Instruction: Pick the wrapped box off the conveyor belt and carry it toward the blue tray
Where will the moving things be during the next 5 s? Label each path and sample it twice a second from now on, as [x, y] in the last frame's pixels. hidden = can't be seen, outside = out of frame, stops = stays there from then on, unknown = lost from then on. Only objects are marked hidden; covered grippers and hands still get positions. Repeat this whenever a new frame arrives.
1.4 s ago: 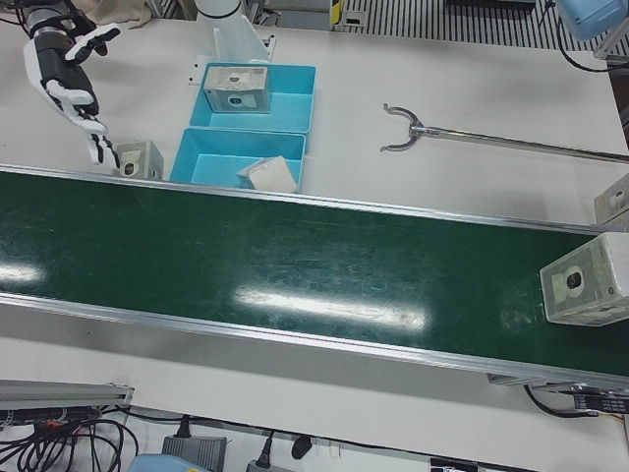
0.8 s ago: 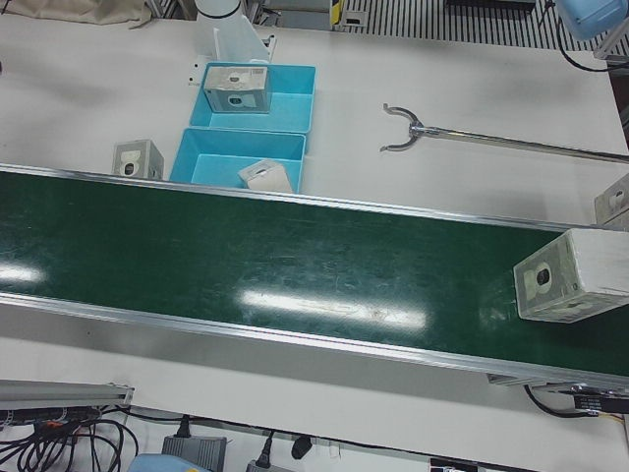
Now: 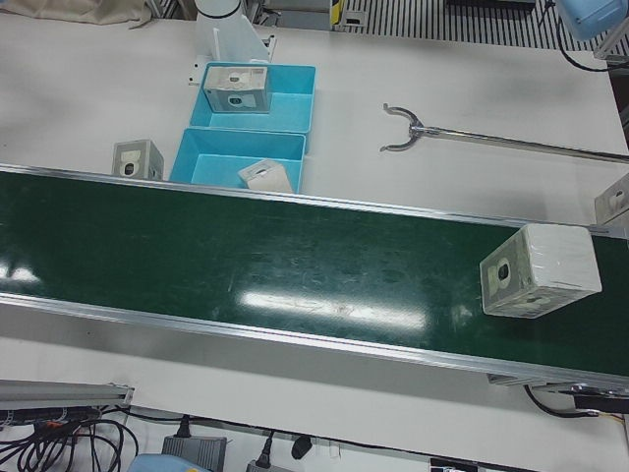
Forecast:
plastic-wrapped white box: [538, 270] [513, 268] [489, 265] [464, 263] [437, 259] [411, 257] [387, 254] [362, 251] [338, 249] [313, 246] [287, 243]
white printed box: [621, 201] [621, 201] [621, 201] [621, 201] [621, 201] [622, 206] [623, 214] hidden hidden hidden hidden

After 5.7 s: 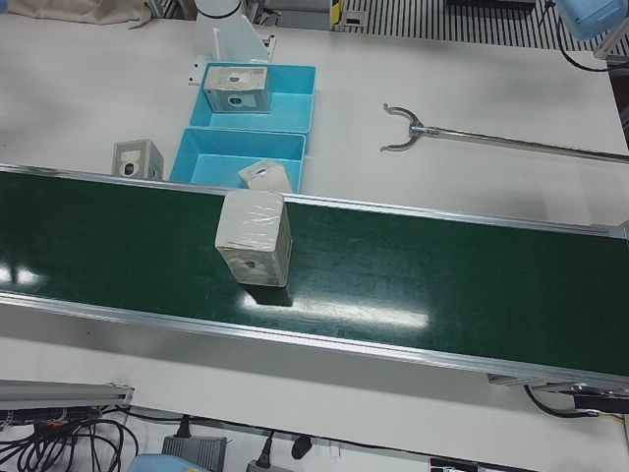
plastic-wrapped white box: [255, 240] [232, 237] [210, 234] [188, 231] [166, 229] [143, 226] [121, 224] [99, 221] [77, 218] [56, 215] [39, 213]

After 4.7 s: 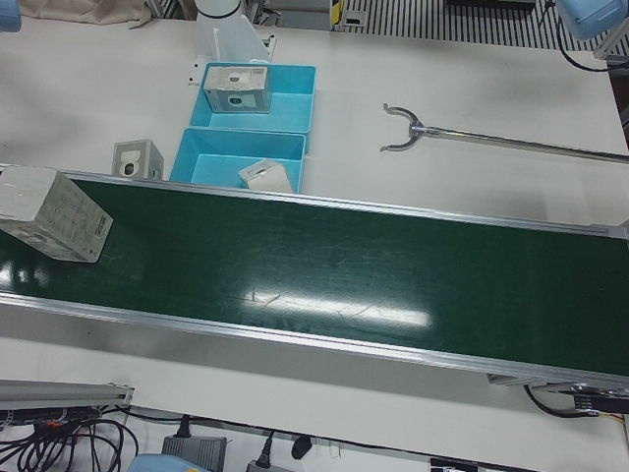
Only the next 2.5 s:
plastic-wrapped white box: [49, 214] [33, 213] [18, 211] [16, 193] [39, 146] [62, 100]

